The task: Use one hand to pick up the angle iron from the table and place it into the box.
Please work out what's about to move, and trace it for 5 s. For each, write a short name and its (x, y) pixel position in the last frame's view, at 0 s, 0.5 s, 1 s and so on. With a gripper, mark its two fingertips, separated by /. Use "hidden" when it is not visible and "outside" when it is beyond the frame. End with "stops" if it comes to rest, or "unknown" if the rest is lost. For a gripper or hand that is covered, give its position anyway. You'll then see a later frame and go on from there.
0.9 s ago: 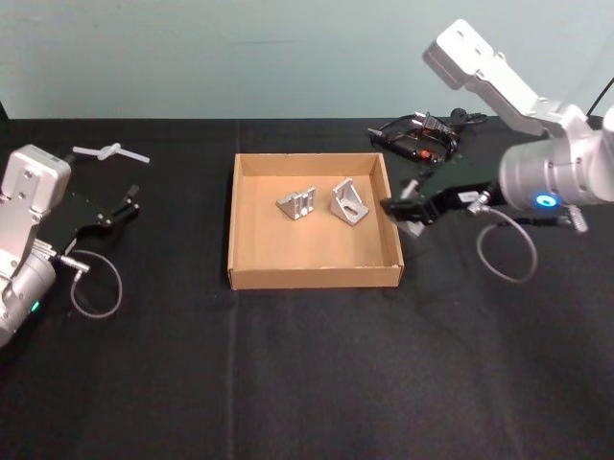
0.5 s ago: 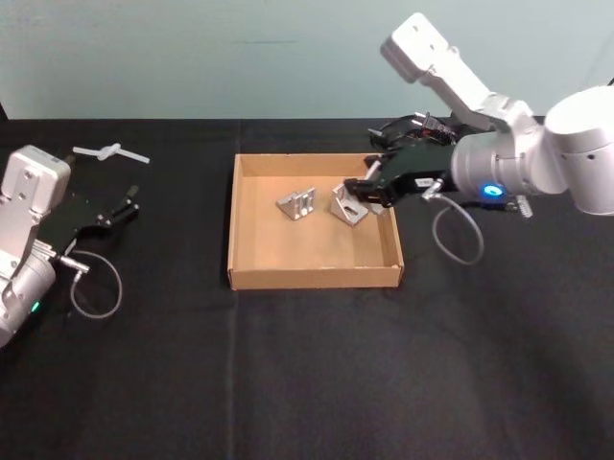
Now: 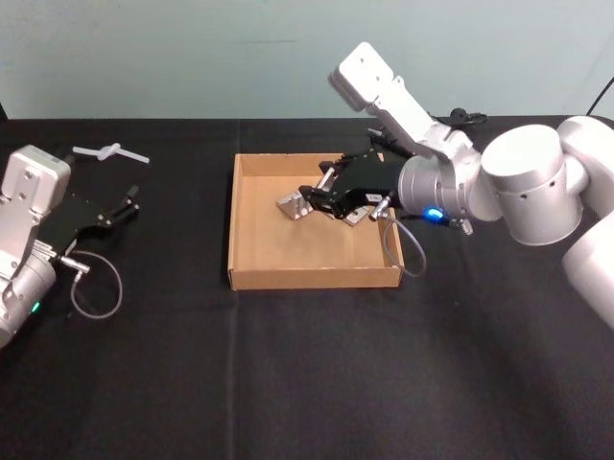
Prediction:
silver metal angle bracket: (327, 194) (320, 199) (312, 211) (308, 216) stops
robot's right gripper: (307, 191)/(323, 172) (300, 198)/(316, 179) (296, 201)/(319, 174) (291, 209)/(326, 167) (291, 208)/(326, 167) (291, 208)/(326, 167) (306, 179)/(345, 135) (346, 141)/(399, 104) (370, 143)/(428, 121) (366, 155)/(423, 137) (368, 155)/(424, 137)

